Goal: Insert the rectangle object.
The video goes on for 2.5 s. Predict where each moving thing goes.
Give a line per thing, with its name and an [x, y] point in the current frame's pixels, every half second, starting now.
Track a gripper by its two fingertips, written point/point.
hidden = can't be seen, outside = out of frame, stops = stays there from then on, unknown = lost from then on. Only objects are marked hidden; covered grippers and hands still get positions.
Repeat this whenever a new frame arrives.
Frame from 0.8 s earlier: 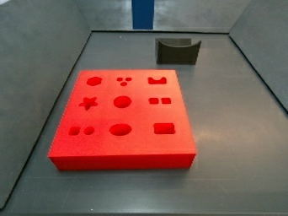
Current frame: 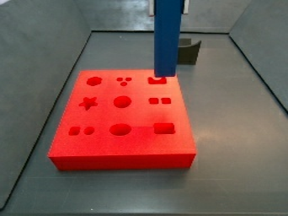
blue rectangular peg: [167, 30] [170, 45] [168, 65] [166, 82] [165, 91] [170, 101]
robot gripper: [153, 16]/[184, 14] [153, 40]/[187, 38] [152, 65]/[185, 63] [151, 87]/[182, 85] [150, 94]/[180, 93] [157, 101]/[185, 99]

